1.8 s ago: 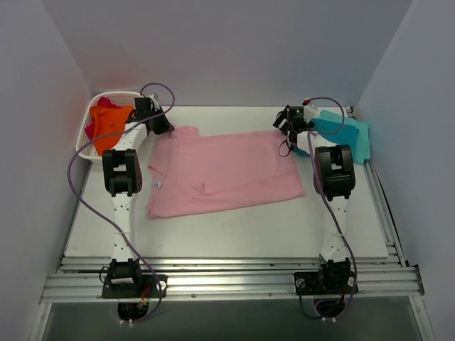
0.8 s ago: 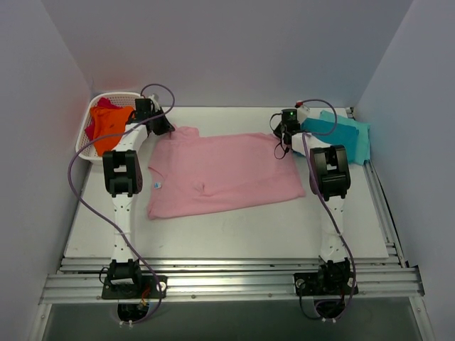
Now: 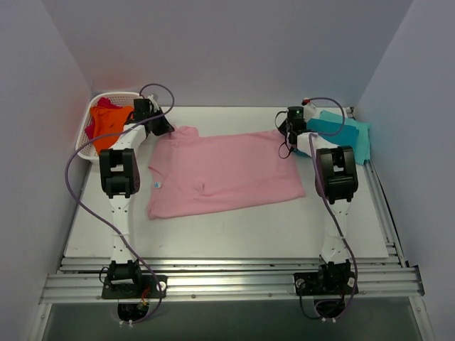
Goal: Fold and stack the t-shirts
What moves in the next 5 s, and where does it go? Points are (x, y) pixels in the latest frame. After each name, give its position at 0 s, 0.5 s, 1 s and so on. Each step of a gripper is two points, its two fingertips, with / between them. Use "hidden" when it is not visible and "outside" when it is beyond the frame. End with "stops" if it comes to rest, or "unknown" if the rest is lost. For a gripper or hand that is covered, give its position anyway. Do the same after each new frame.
pink t-shirt: (222, 171) (222, 170) (223, 172) (224, 179) (225, 184) stops
robot's left gripper: (174, 128)/(174, 128) (169, 119)/(169, 119) (168, 136)/(168, 136) (171, 150)/(171, 150) (149, 174)/(174, 173) (146, 170)/(170, 166) (174, 168)/(193, 166) (184, 169)/(201, 167) (187, 175)/(196, 174) (192, 179)/(192, 179) (186, 182)/(203, 181)
robot's right gripper: (283, 126)/(283, 126) (286, 120)/(286, 120) (290, 129)/(290, 129) (296, 144)/(296, 144) (300, 158)/(315, 175) (296, 154)/(309, 171) (287, 146)/(301, 163) (287, 146)/(301, 162) (290, 146)/(304, 162) stops

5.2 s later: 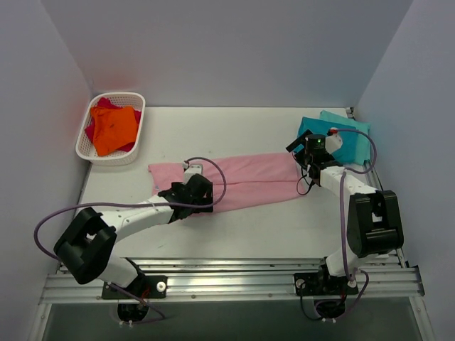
pink t-shirt: (225, 184) (225, 184) (225, 183) (236, 168) (240, 149) (240, 149) (240, 149) (241, 149) (241, 148) (217, 156) (198, 165)
robot's left gripper: (184, 203)/(207, 204) (163, 206)/(185, 197) (154, 207)/(172, 194) (177, 168)/(177, 168) (191, 119)/(206, 111) (206, 116)/(228, 118) (238, 189)/(258, 186) (253, 190)/(269, 179) (265, 185)/(265, 185) (235, 186)/(235, 186) (170, 194)/(188, 182)
robot's right gripper: (291, 147)/(305, 163) (290, 147)/(305, 163) (265, 143)/(281, 157) (267, 141)/(283, 154) (266, 144)/(282, 157) (267, 144)/(284, 157) (272, 142)/(289, 155) (274, 143)/(292, 156) (277, 143)/(294, 156) (276, 143)/(294, 157) (262, 149)/(280, 160)

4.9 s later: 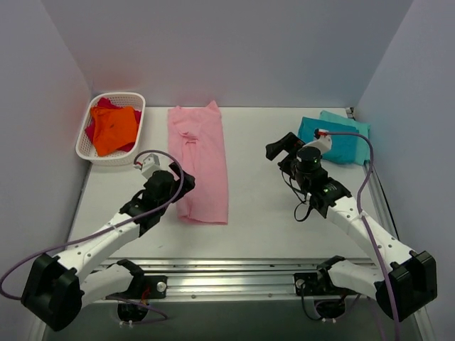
pink t-shirt: (198, 164) (197, 166) (197, 166) (197, 166) (197, 166) (197, 166) (196, 168) (196, 169) (194, 164) (193, 157) (192, 152)
robot's left gripper: (176, 189)/(193, 177) (158, 217)/(178, 205) (161, 234)/(181, 223) (164, 234)/(185, 223) (162, 232)/(183, 219) (171, 222)/(179, 217) (178, 224)/(178, 224) (180, 229)/(180, 229) (170, 201)/(170, 201) (168, 183)/(169, 183) (158, 165)/(174, 152)
robot's right gripper: (267, 146)/(285, 159) (243, 190)/(262, 197) (224, 215)/(241, 219) (217, 218)/(223, 219) (222, 218)/(222, 218) (226, 217)/(226, 217) (231, 213)/(231, 213) (237, 213)/(237, 213) (223, 184)/(223, 184) (219, 162)/(219, 162) (206, 141)/(226, 145)

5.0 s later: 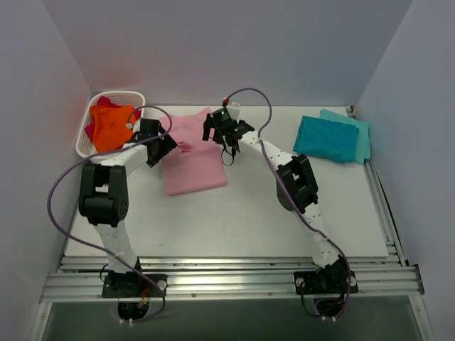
pink t-shirt: (192, 152) (192, 154) (192, 153) (192, 153) (192, 153) (199, 161) (211, 179) (213, 176) (213, 168) (213, 159) (213, 156)
robot's left gripper: (158, 162)/(174, 148) (143, 143)/(159, 128) (165, 201)/(181, 187) (163, 204)/(178, 189) (171, 192)/(175, 187) (181, 196)/(181, 196) (182, 211)/(183, 211) (184, 174)/(184, 174) (187, 147)/(192, 143) (169, 132)/(185, 120) (159, 143)/(176, 131)
robot's right gripper: (207, 136)/(228, 140) (230, 133)/(251, 140) (230, 172)/(250, 179) (209, 180)/(227, 185) (217, 184)/(217, 184) (225, 191)/(225, 191) (239, 205)/(239, 205) (239, 175)/(239, 175) (235, 138)/(242, 141) (249, 121)/(270, 129) (242, 158)/(260, 168)

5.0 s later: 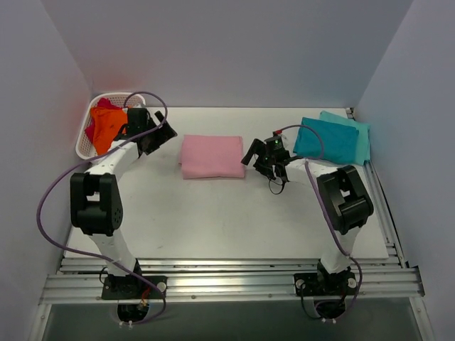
pink t-shirt: (213, 156) (212, 156) (208, 155) (223, 138) (288, 126) (325, 144) (335, 147) stops
dark teal folded t-shirt: (326, 140) (326, 140) (326, 140) (326, 140) (327, 140) (345, 149) (351, 150) stops
light turquoise folded t-shirt: (343, 138) (343, 138) (343, 138) (343, 138) (343, 138) (347, 141) stops
robot's left gripper: (160, 145)/(176, 133) (167, 153)/(184, 141) (166, 152)/(184, 140) (168, 160)/(184, 149) (168, 161)/(183, 149) (171, 161)/(186, 150) (171, 161)/(186, 150) (172, 161)/(186, 151) (169, 152)/(184, 142) (164, 146)/(181, 137) (160, 148)/(179, 140)
robot's right gripper: (242, 161)/(259, 171) (230, 151)/(243, 162) (230, 159)/(230, 159) (232, 133)/(232, 133) (307, 119)/(307, 119) (351, 134)/(351, 134) (362, 149)/(365, 153) (356, 139)/(371, 156) (321, 97)/(343, 114) (302, 111)/(326, 125) (302, 123)/(326, 136)

